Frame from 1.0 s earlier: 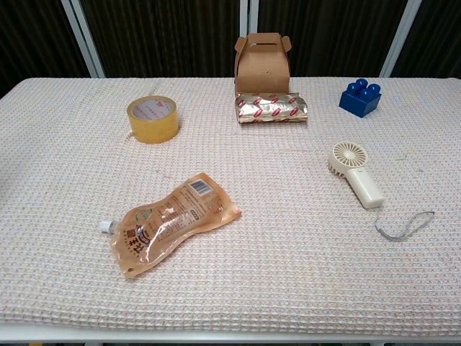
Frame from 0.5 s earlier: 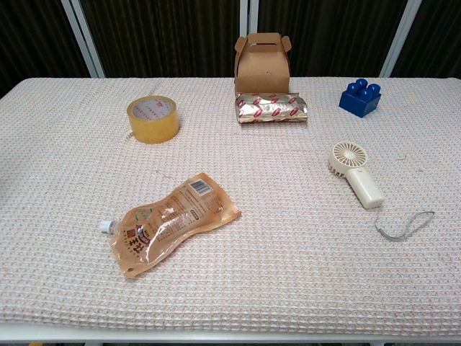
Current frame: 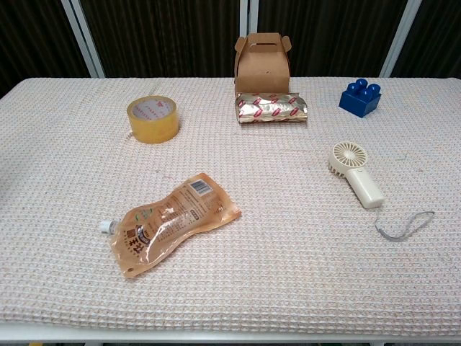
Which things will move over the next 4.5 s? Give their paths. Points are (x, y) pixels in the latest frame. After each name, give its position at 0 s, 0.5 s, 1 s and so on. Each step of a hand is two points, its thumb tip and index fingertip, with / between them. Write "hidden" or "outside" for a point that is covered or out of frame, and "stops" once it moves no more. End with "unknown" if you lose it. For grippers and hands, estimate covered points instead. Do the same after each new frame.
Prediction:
robot hand: outside outside (444, 200)/(394, 164) (413, 200)/(364, 167) (410, 198)/(361, 167) (410, 203)/(360, 169) (412, 196)/(364, 163) (430, 151)/(382, 113) outside outside

